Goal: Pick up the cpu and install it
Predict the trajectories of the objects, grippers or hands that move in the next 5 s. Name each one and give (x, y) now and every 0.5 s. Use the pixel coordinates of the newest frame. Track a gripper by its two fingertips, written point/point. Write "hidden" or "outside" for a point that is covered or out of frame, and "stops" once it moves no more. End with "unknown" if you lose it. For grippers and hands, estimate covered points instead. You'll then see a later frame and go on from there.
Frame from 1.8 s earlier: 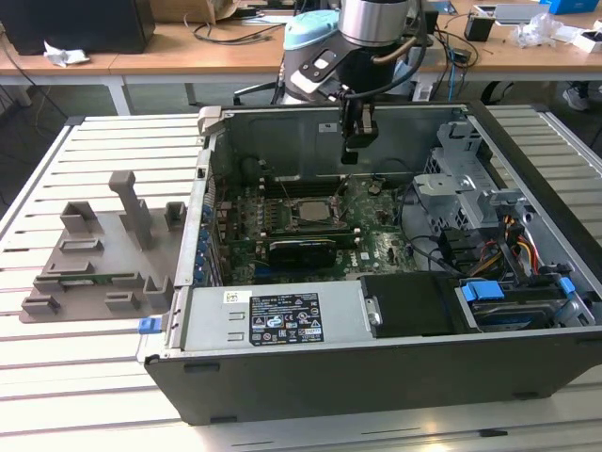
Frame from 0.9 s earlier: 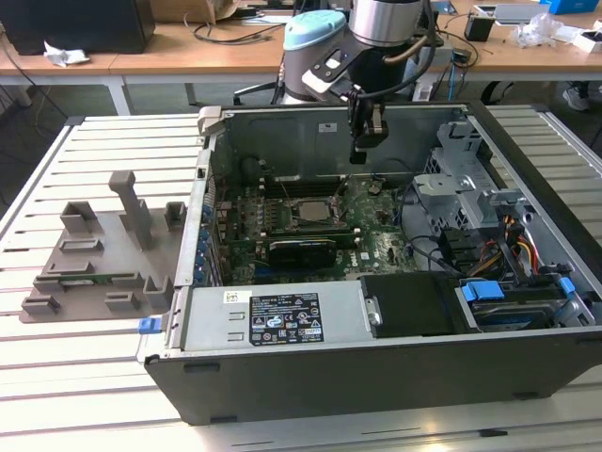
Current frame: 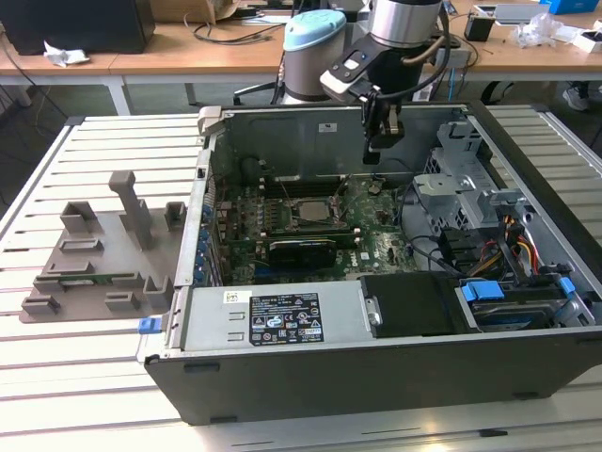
gripper: (372, 166)/(372, 166) (376, 167)/(376, 167) (376, 172)/(376, 172) (375, 179)/(375, 178) (374, 182)/(374, 181) (374, 185)/(373, 185) (373, 188)/(373, 188) (372, 191)/(372, 190) (370, 191)/(370, 191) (365, 192)/(365, 192) (361, 192)/(361, 192)

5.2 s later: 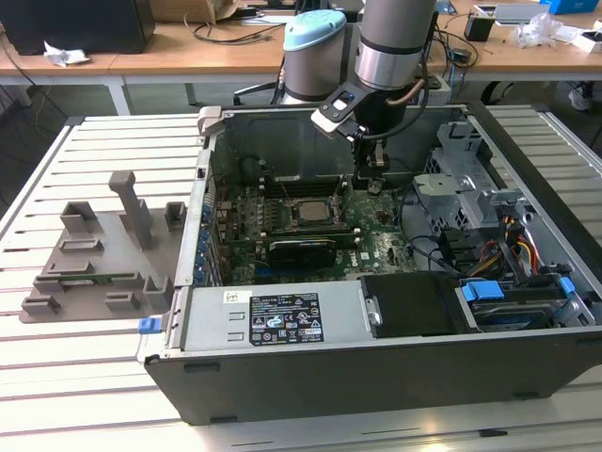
metal CPU socket cover plate: (339, 198) (338, 198) (337, 197) (336, 197) (333, 197) (319, 205) (314, 209) stops
gripper: (360, 192)/(360, 192) (358, 192)/(358, 192) (356, 193)/(356, 192) (353, 193)/(353, 193) (349, 193)/(349, 193) (344, 194)/(344, 193) (338, 197)/(338, 197) (323, 205)/(323, 205) (314, 210)/(313, 210) (306, 214)/(306, 214) (301, 216)/(301, 216)

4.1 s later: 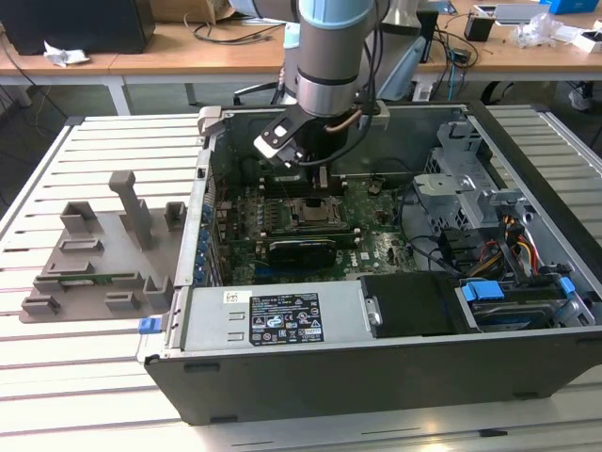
gripper: (312, 211)/(312, 211) (304, 214)/(304, 214) (301, 216)/(301, 216) (300, 217)/(300, 217) (306, 218)/(306, 217) (315, 213)/(315, 213) (316, 202)/(316, 202) (317, 194)/(317, 193) (318, 184)/(318, 184) (319, 171)/(319, 171) (319, 170)/(319, 170)

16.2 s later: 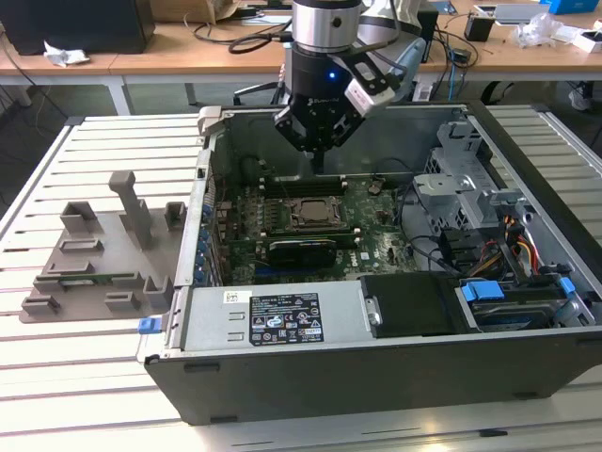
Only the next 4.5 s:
gripper: (317, 176)/(316, 176) (315, 170)/(315, 170) (316, 170)/(315, 170) (316, 172)/(316, 172) (294, 173)/(294, 173) (290, 173)/(289, 173) (286, 170)/(286, 170) (284, 169)/(283, 169) (281, 168)/(280, 169) (277, 169)/(277, 169)

